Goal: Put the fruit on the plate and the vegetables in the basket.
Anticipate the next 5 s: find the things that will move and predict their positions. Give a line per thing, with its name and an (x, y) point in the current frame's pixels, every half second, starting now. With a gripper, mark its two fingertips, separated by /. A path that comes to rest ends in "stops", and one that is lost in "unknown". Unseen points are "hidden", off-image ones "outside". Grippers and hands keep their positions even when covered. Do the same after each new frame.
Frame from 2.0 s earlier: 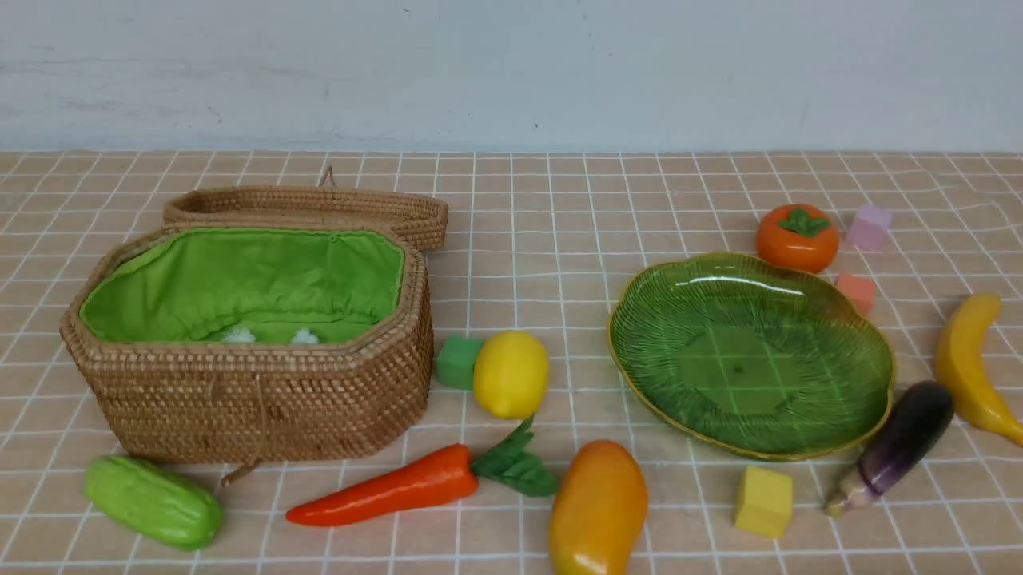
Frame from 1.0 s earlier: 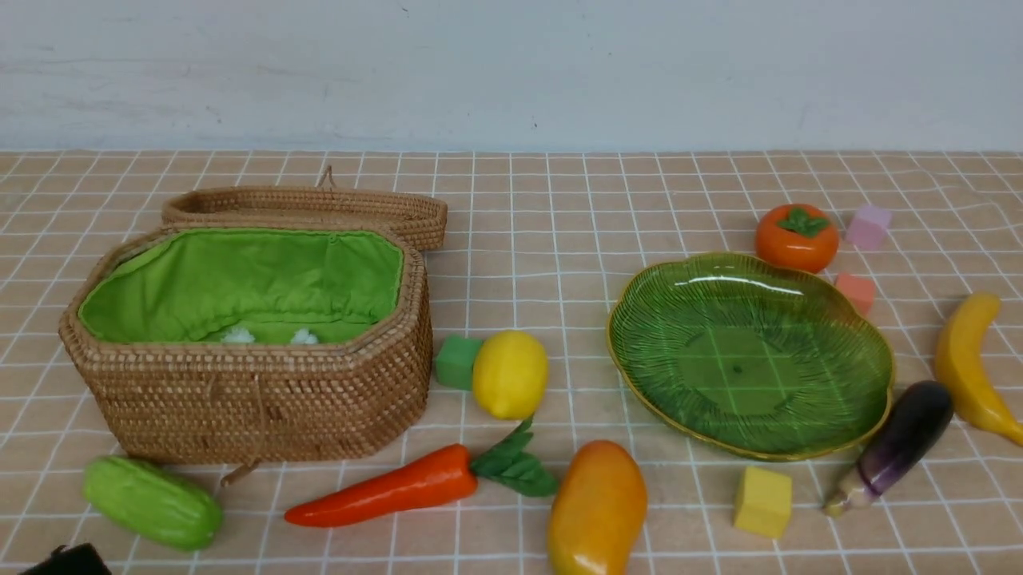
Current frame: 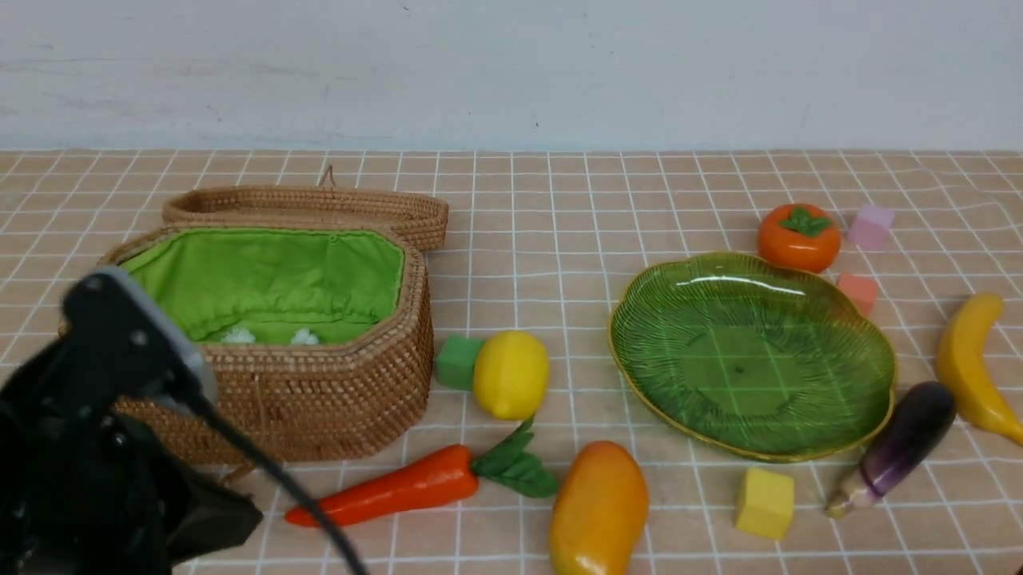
light green cucumber: hidden (153, 502) (144, 514) (171, 466) (210, 315) hidden hidden hidden hidden hidden hidden
carrot with green leaves: (425, 481) (425, 481) (425, 481) (425, 481) (425, 481) (425, 481) (425, 481) (412, 498) (348, 422) (213, 257) (254, 285)
robot's left gripper: (243, 526)/(243, 526) (147, 519)/outside (172, 483)/(146, 555) (164, 527)/outside (239, 247)/(257, 303) (206, 227)/(259, 299) (419, 500)/(432, 539) (446, 465)/(464, 522) (383, 397)/(405, 453) (248, 223)/(271, 273) (227, 193)/(276, 212)

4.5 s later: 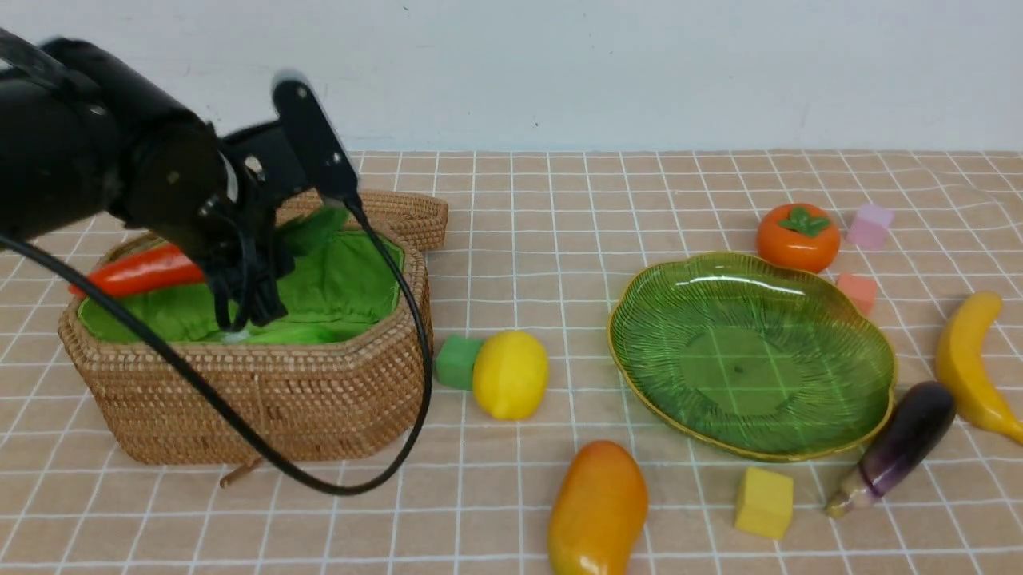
carrot with green leaves: (213, 257) (254, 285) (296, 313) stops
orange mango: (598, 511) (598, 511) (598, 511) (612, 512) (636, 453) (699, 350) (757, 330) (770, 333) (777, 335) (783, 339) (787, 339)
yellow lemon: (510, 375) (510, 375) (510, 375) (510, 375) (510, 375) (510, 375) (510, 373) (511, 365) (521, 364) (651, 308) (704, 329)
robot's left gripper: (248, 223)/(271, 273) (227, 193)/(276, 212) (173, 424)/(173, 424) (126, 455)/(126, 455) (127, 454)/(127, 454) (127, 444)/(127, 444) (116, 404)/(134, 416) stops
robot's right gripper: outside outside (751, 473)/(779, 471) (577, 481)/(669, 477) (564, 527)/(634, 523) (707, 315)/(773, 319) (724, 314)/(802, 321) (483, 358)/(554, 356) (475, 359)/(541, 357) (607, 264)/(682, 252) (669, 312)/(749, 300)

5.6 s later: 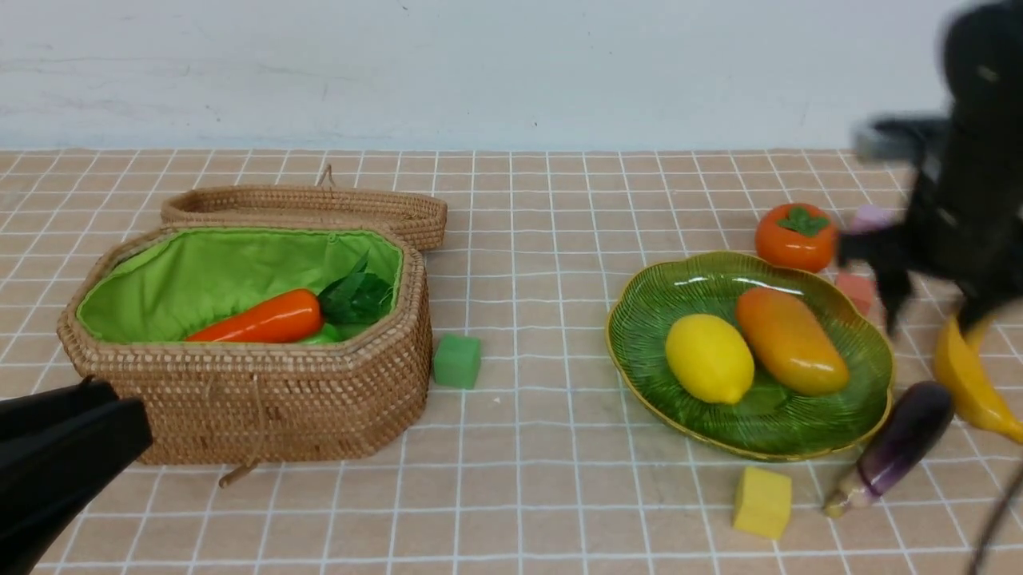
orange mango: (791, 340) (787, 341) (791, 340) (786, 341) (776, 343) (748, 338) stops
yellow lemon: (710, 358) (706, 357) (709, 355) (709, 354) (699, 356) (684, 360) stops
yellow banana: (973, 369) (979, 354) (987, 314) (946, 302) (845, 338) (806, 359) stops
purple eggplant: (897, 444) (897, 444) (897, 444) (897, 444) (897, 444) (897, 444) (901, 447) (931, 470) (663, 259) (428, 245) (292, 295)
robot's left gripper: (114, 405)/(139, 421) (113, 407)/(140, 423) (111, 405)/(138, 423) (110, 405)/(138, 423) (110, 405)/(137, 422) (109, 404)/(137, 422) (109, 404)/(137, 422) (108, 403)/(137, 422) (94, 392)/(124, 412) (82, 436)/(112, 449) (83, 413)/(114, 427)
robot's right gripper: (875, 307)/(945, 305) (1003, 353)/outside (945, 366)/(994, 376) (895, 273)/(939, 282) (815, 327)/(869, 335) (824, 323)/(890, 334) (904, 394)/(973, 428) (898, 429)/(959, 452) (626, 181)/(675, 189) (241, 196)/(285, 169) (410, 104)/(456, 76)

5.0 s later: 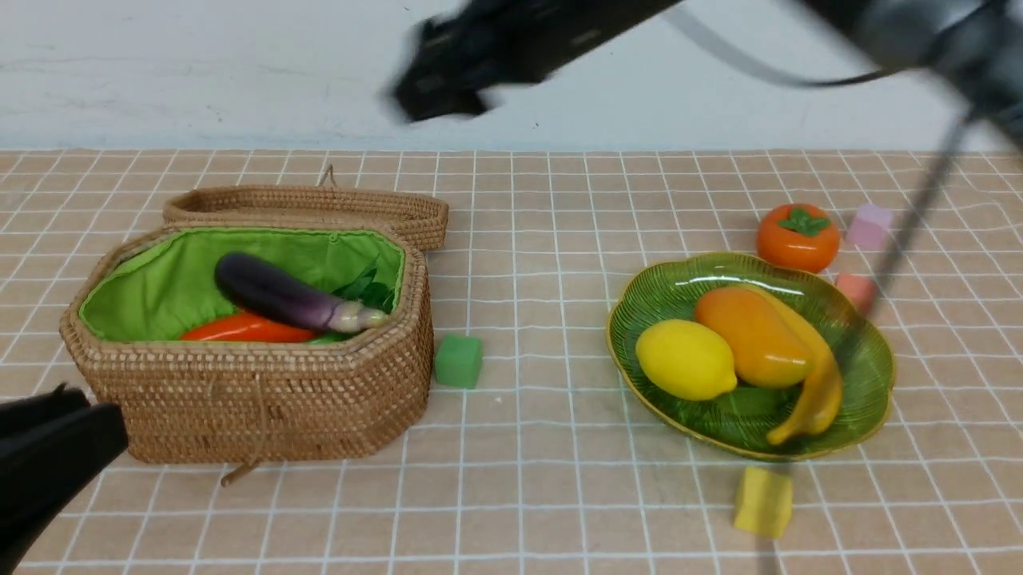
carrot with green leaves: (291, 318) (288, 297) stops
yellow lemon: (686, 359) (686, 359) (686, 359) (686, 359) (686, 359) (682, 357) (678, 355) (670, 340) (666, 334) (659, 331) (659, 331)
orange persimmon: (798, 240) (798, 240) (798, 240) (775, 235) (791, 227) (784, 290) (777, 353) (758, 380) stops
robot's left gripper: (83, 413)/(114, 427) (83, 352)/(113, 367) (83, 352)/(113, 367) (85, 360)/(113, 373) (83, 358)/(111, 372) (77, 353)/(106, 367) (67, 344)/(97, 360) (68, 345)/(92, 357) (42, 520)/(42, 520) outside outside
robot's right gripper: (410, 104)/(456, 76) (850, 158)/(885, 159) (785, 213)/(848, 230) (764, 221)/(813, 248) (772, 213)/(816, 233) (740, 272)/(791, 265) (740, 348)/(787, 329) (787, 281)/(846, 262) outside outside outside

